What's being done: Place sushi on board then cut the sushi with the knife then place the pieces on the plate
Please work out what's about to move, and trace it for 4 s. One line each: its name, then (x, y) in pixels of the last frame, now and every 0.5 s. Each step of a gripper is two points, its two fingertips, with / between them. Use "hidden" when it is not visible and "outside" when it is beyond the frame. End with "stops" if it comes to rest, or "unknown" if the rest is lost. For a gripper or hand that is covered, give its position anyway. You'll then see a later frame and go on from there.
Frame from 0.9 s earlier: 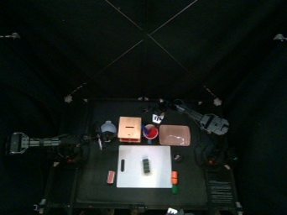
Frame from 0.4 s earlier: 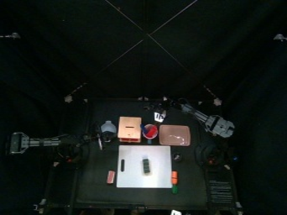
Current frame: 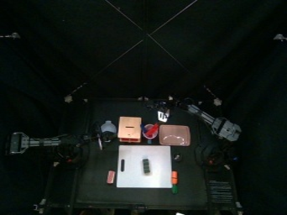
red plastic knife: (153, 130) (157, 130) (159, 136) (156, 140) (152, 145) (149, 150) (151, 150) (150, 153) (149, 157)
left gripper: (115, 133)/(114, 136) (114, 132)/(113, 135) (115, 132)/(114, 134) (117, 139)/(117, 141) (118, 144)/(118, 145) (118, 145)/(118, 147) (123, 146)/(122, 154) (129, 149)/(129, 157) (135, 152)/(136, 160)
right gripper: (156, 123)/(158, 125) (162, 125)/(164, 127) (165, 132)/(165, 135) (162, 138)/(162, 140) (160, 144)/(160, 145) (157, 149)/(157, 151) (157, 149)/(157, 151) (157, 152)/(157, 154) (156, 155)/(156, 157)

